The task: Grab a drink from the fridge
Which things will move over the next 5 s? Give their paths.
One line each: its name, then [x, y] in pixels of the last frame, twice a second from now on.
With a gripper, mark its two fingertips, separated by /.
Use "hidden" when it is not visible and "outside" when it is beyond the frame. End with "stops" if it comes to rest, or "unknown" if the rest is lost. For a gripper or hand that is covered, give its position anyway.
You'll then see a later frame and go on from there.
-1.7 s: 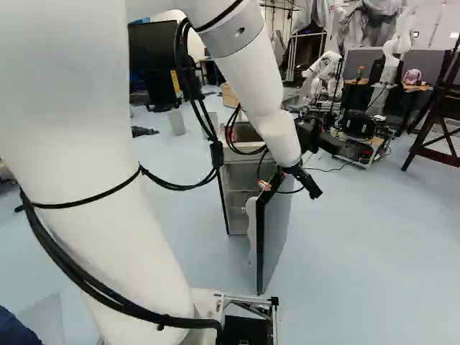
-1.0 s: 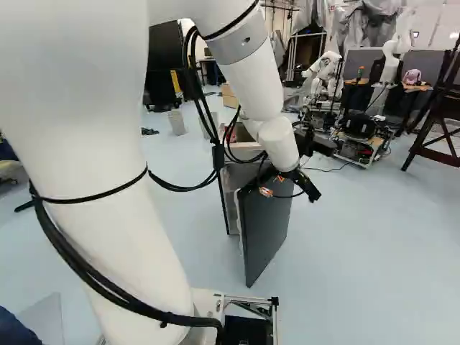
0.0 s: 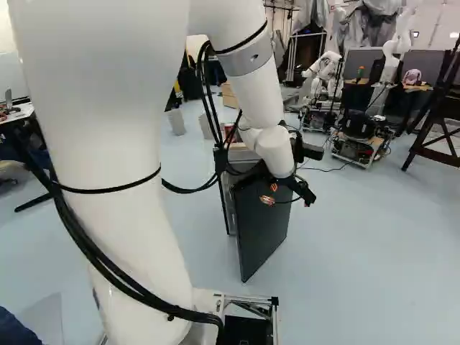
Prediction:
black mini fridge door: [264, 212] [264, 211] [264, 211] [263, 210] [262, 208] [260, 206] [258, 203] [257, 201] [256, 198] [255, 196] [255, 195]
black two-finger gripper: [274, 188]/[307, 206] [267, 188]/[300, 204] [264, 188]/[297, 204] [261, 186]/[294, 201] [259, 183]/[291, 197] [257, 179]/[288, 191] [255, 175]/[285, 186] [251, 172]/[281, 181] [247, 170]/[277, 178] [244, 168]/[273, 175] [240, 167]/[268, 172]

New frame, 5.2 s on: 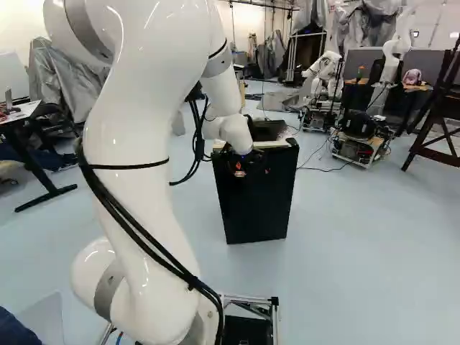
black two-finger gripper: [238, 166]/[267, 171] [235, 164]/[263, 170] [232, 163]/[260, 168] [231, 163]/[259, 167] [231, 163]/[259, 167] [231, 162]/[259, 166] [231, 154]/[255, 161] [230, 145]/[252, 156] [229, 137]/[249, 148] [222, 128]/[245, 132] [221, 129]/[244, 132]

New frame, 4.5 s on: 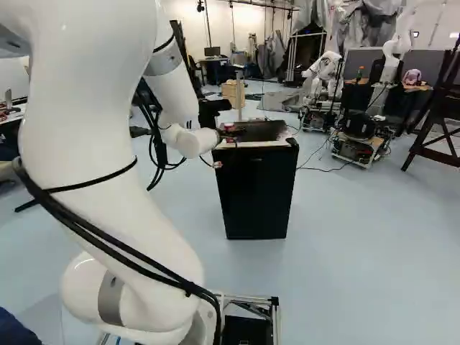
red soda can: [230, 133] [230, 133] [230, 133] [230, 133] [230, 133] [230, 132] [229, 127] [228, 123] [228, 122] [226, 124] [223, 130]
black two-finger gripper: [222, 128]/[245, 132] [221, 129]/[244, 132] [219, 130]/[242, 133] [220, 130]/[243, 133] [222, 130]/[243, 133] [224, 130]/[238, 132] [223, 126]/[237, 128] [222, 123]/[236, 124] [222, 122]/[236, 124] [220, 124]/[234, 126] [217, 130]/[232, 132]

